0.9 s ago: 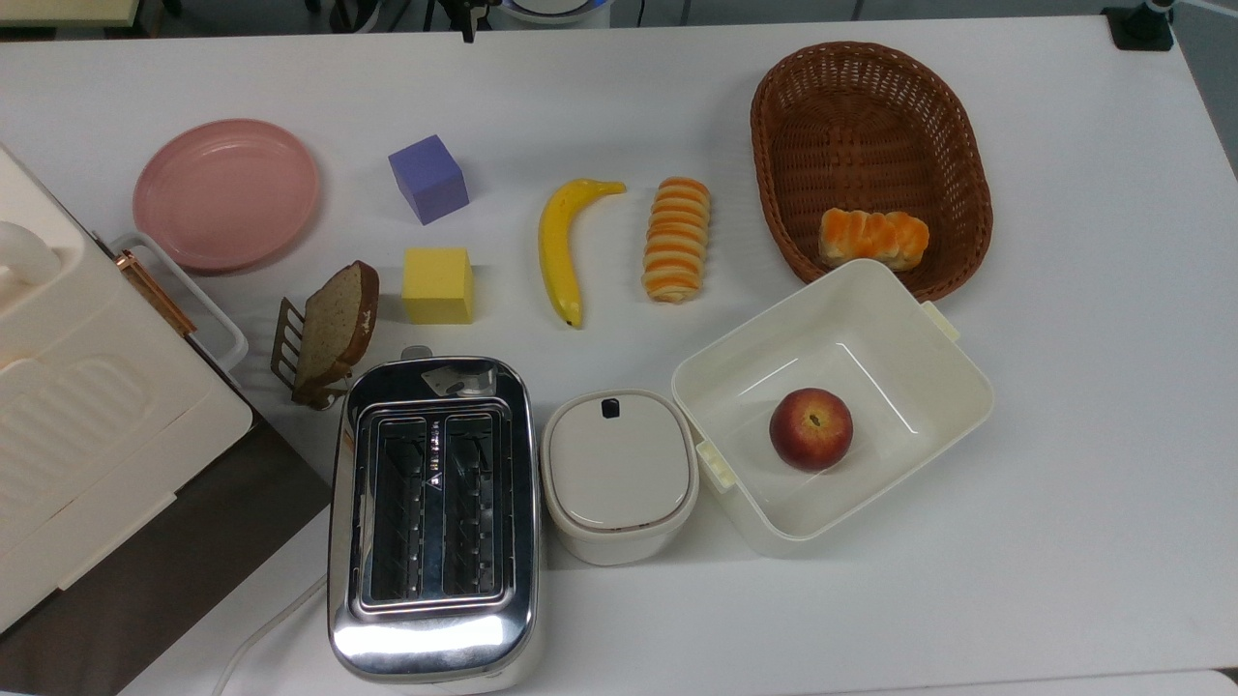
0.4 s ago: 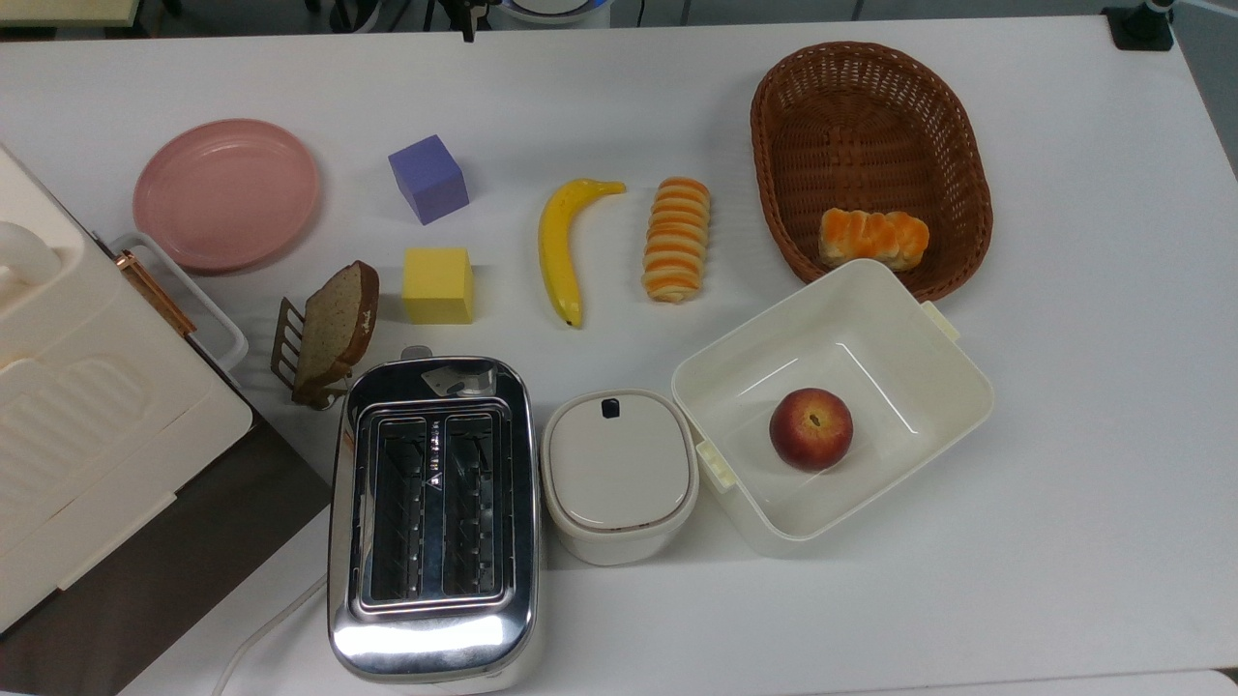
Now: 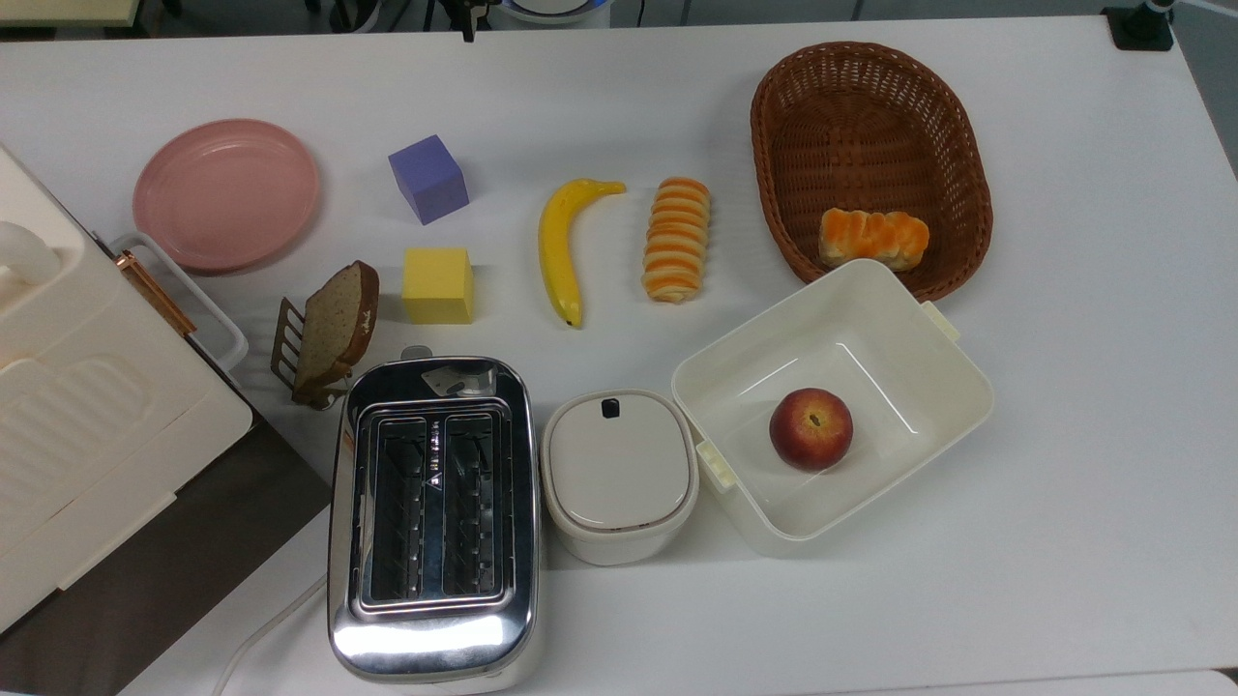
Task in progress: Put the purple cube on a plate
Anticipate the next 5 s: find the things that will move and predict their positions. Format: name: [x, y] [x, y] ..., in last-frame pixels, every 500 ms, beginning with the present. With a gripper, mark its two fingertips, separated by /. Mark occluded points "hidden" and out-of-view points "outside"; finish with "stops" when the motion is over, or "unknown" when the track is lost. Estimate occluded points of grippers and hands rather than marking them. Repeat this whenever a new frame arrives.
gripper: [353, 17]/[462, 29] [353, 17]/[462, 29] [353, 17]/[462, 29] [353, 17]/[462, 29] [353, 17]/[462, 29] [387, 33]/[489, 42] [371, 87]/[458, 100] [340, 128]/[423, 145] [340, 139]/[423, 154] [372, 136]/[455, 148] [386, 143]/[467, 152]

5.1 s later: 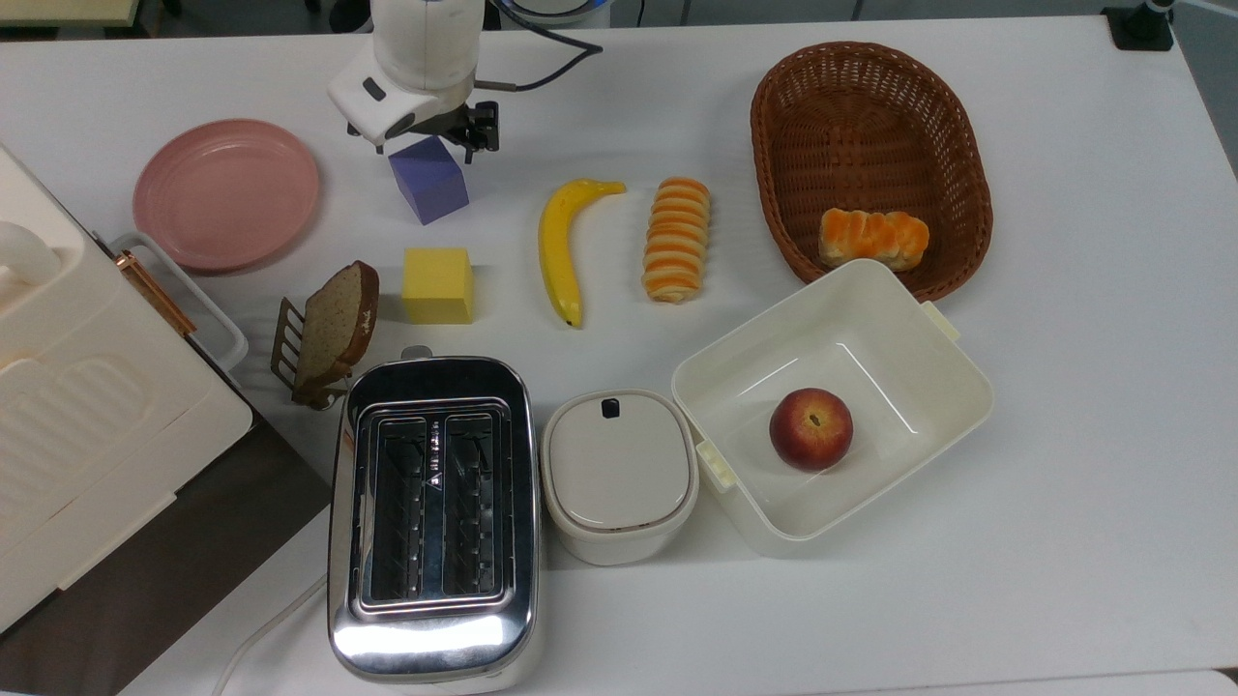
purple cube: [427, 178] [427, 180] [418, 184] [385, 174] [304, 136] [220, 123] [192, 161] [197, 181] [195, 199] stops
gripper: [385, 146]/[465, 155] [376, 156]/[456, 164] [384, 169]/[443, 174] [370, 164]/[420, 172] [283, 111]/[335, 129] [198, 96]/[245, 121] [177, 137]/[223, 162] [178, 139]/[250, 175] [200, 157]/[275, 193] [286, 102]/[377, 141] [375, 78]/[475, 107]

